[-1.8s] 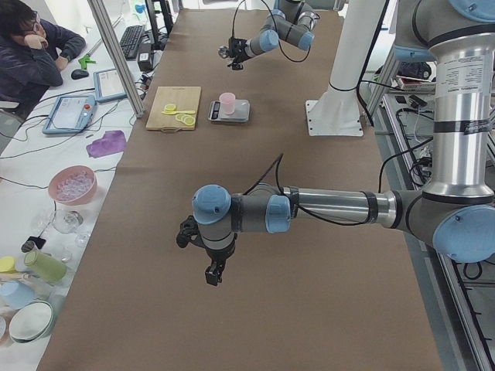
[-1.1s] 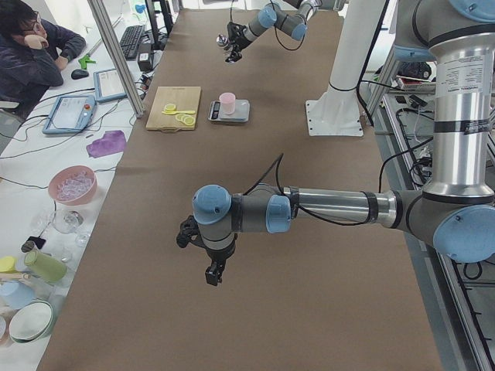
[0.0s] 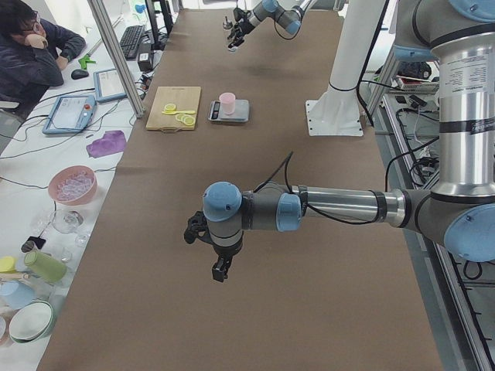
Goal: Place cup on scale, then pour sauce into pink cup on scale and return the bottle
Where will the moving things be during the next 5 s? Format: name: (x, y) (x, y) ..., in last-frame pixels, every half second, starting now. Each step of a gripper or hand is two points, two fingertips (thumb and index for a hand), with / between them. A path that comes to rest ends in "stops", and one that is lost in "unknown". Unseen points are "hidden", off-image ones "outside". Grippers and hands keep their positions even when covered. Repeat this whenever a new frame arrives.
clear glass sauce bottle: (230, 36) (231, 32) (232, 28) (233, 25) (234, 24) (236, 27) (237, 30) stops
robot's right gripper: (230, 49)/(228, 42) (225, 45)/(224, 39) (229, 40)/(228, 34) (231, 35)/(232, 30) (232, 35)/(233, 30) (234, 38)/(234, 33) (235, 41)/(235, 36) (236, 43)/(237, 38) stops

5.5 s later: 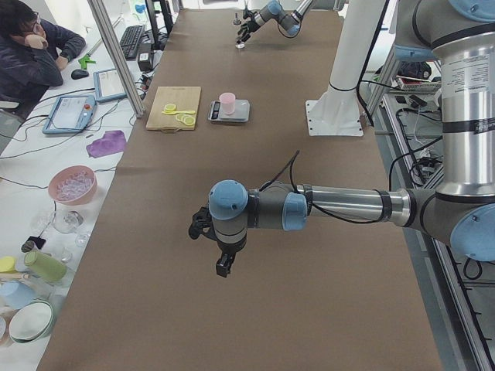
robot's right gripper: (238, 45)/(238, 37) (240, 44)/(239, 36) (243, 42)/(242, 35) (250, 39)/(248, 33) (257, 34)/(255, 28) (255, 26)/(254, 20) (238, 12)/(237, 6) (225, 5)/outside (227, 6)/outside (242, 5)/outside (248, 7)/(247, 1)

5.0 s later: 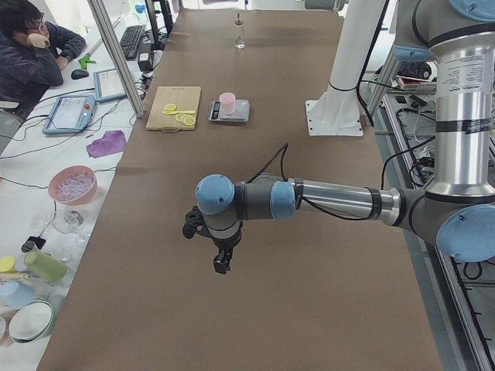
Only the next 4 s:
hand on the left: (43, 36)/(49, 41) (43, 36)/(49, 41) (43, 36)/(49, 41) (43, 36)/(49, 41) (43, 35)/(48, 41) (42, 35)/(47, 41) (40, 35)/(45, 40) (25, 25)/(29, 31) (7, 15)/(11, 21)
hand on the right: (56, 62)/(59, 68) (56, 62)/(59, 68) (56, 62)/(59, 68) (56, 62)/(59, 68) (57, 61)/(60, 67) (59, 60)/(61, 65) (61, 58)/(63, 63) (53, 36)/(55, 38) (44, 11)/(47, 11)

